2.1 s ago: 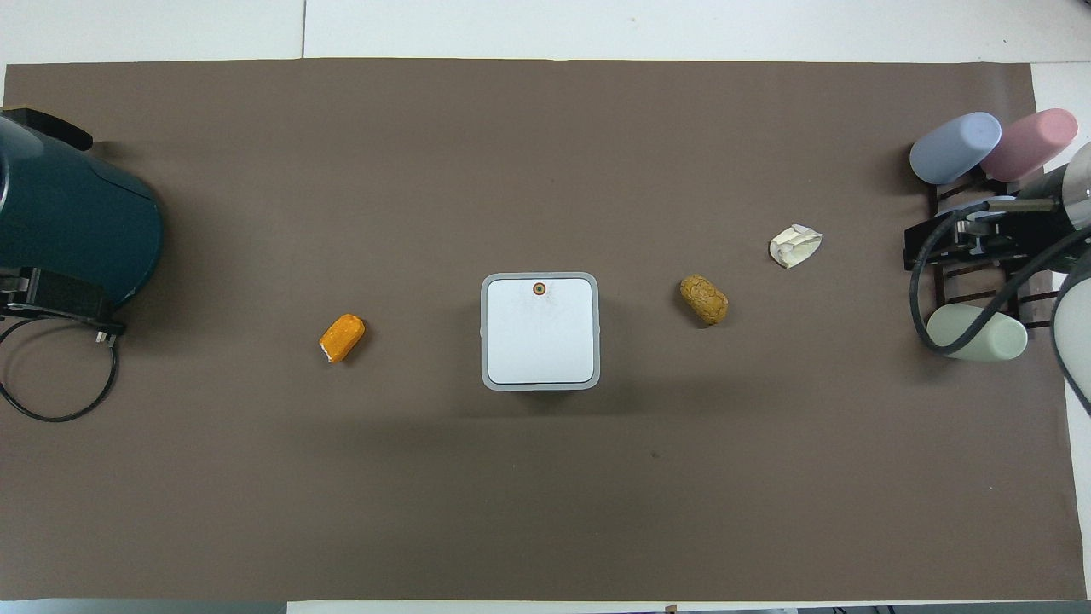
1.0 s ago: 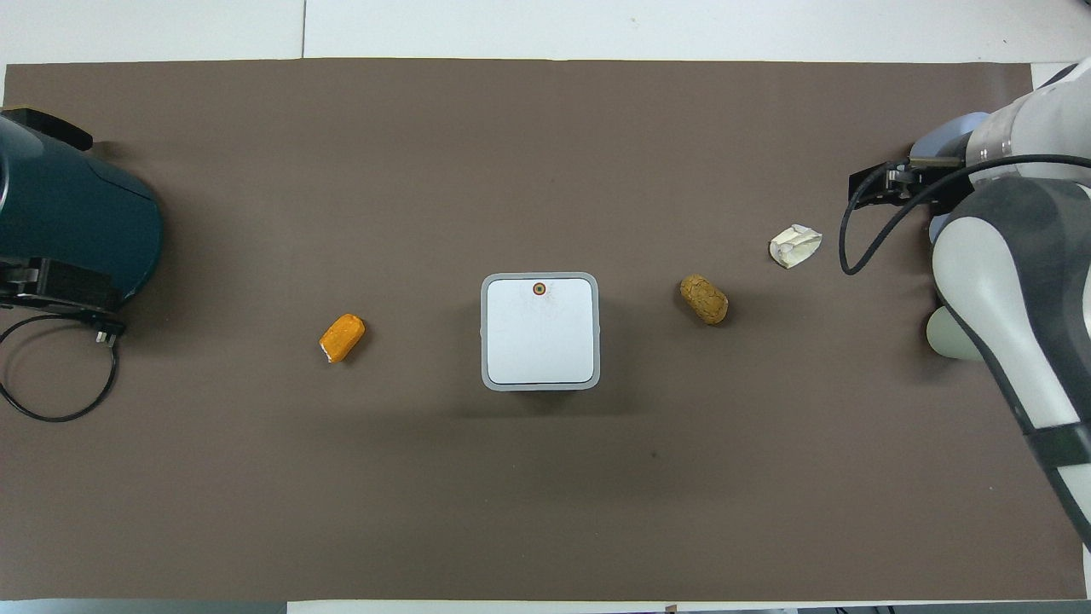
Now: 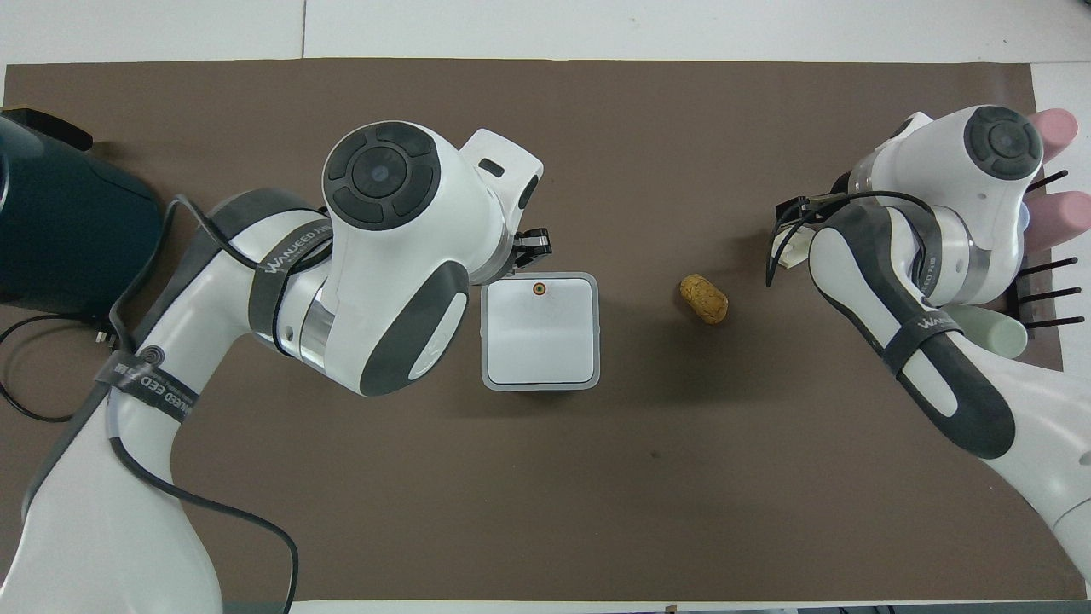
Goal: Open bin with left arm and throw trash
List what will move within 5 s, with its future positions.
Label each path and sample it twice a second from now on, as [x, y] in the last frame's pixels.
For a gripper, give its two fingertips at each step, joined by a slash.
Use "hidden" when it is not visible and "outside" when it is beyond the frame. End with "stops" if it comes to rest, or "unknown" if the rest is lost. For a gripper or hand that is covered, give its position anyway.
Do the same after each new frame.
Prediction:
white bin lid: [540, 331] [540, 331] [540, 331] [540, 331] [540, 338] [540, 362] [540, 372] stops
crumpled white paper: [794, 246] [794, 246] [797, 233] [791, 209] [758, 204] [695, 207] [594, 233] [539, 276] [545, 314] [556, 338] [556, 338]
robot's left gripper: [504, 262]/[503, 263] [523, 277]/[522, 278] [541, 297]/[541, 297] [544, 303]/[543, 303] [544, 304]/[543, 304] [506, 299]/[505, 300] [326, 295]/[325, 295] [278, 299]/[233, 279] [326, 315]/[278, 279] [344, 329]/[300, 291] [355, 335]/[312, 298]
robot's right gripper: [844, 213]/[785, 219] [834, 242]/[777, 248] [810, 236]/[781, 239] [792, 219]/[791, 219] [751, 221]/[750, 221] [695, 228]/[694, 228] [580, 247]/[578, 246] [531, 292]/[530, 291] [547, 314]/[521, 300] [621, 286]/[555, 260] [726, 252]/[662, 254]

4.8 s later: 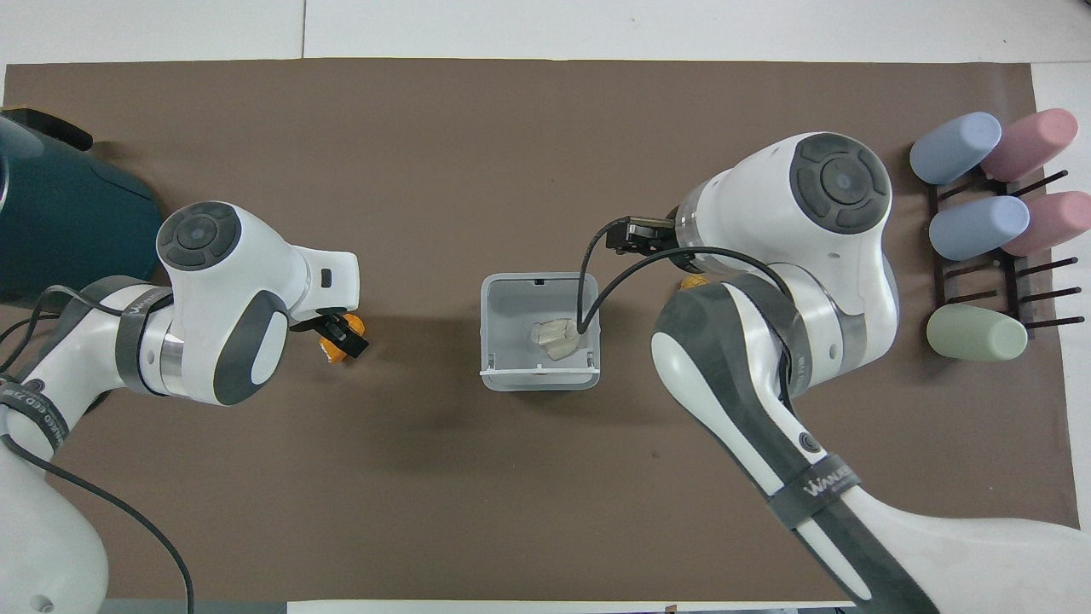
orange food piece: [343, 338] [343, 338] [337, 330] [377, 254] [494, 293] [538, 317] [529, 318] [527, 317] [527, 317] [520, 312] [514, 309]
brown potato-like lump: [702, 298] [702, 298] [711, 303] [714, 302] [734, 284] [715, 276] [654, 268] [597, 272] [555, 301] [547, 326] [551, 328]
robot's left gripper: [353, 336]/[310, 298] [356, 340]/[315, 304] [345, 329]/[325, 315] [392, 250]/[366, 246] [537, 286]/[509, 286] [552, 318]/[526, 315] [566, 314]/[504, 309] [454, 214]/[386, 224] [222, 222]/[144, 223] [124, 283]/[30, 274] [103, 262]/[12, 247]
robot's right gripper: [691, 257]/[624, 246] [732, 258]/[673, 272] [728, 274]/[675, 294] [711, 277]/[685, 287] [731, 264]/[706, 272] [728, 252]/[700, 254] [667, 250]/[639, 246] [608, 255]/[581, 246] [558, 287]/[531, 277] [599, 285]/[535, 267] [720, 225]/[653, 215]

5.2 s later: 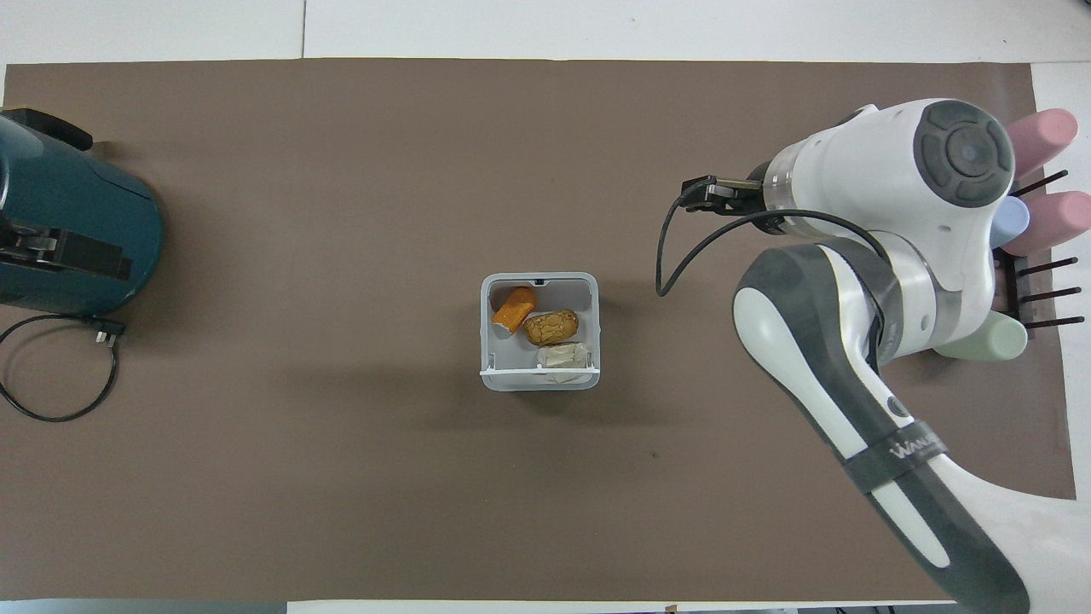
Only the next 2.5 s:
robot's left gripper: [118, 261]/[29, 249] [141, 261]/[51, 256] [144, 257]/[53, 260] [140, 261]/[48, 265] [134, 264]/[41, 268] [124, 264]/[31, 269]
robot's right gripper: [757, 215]/[691, 204] [858, 216]/[789, 206] [916, 204]/[838, 195] [984, 229]/[896, 217] [1001, 266]/[913, 253] [986, 253]/[899, 241]

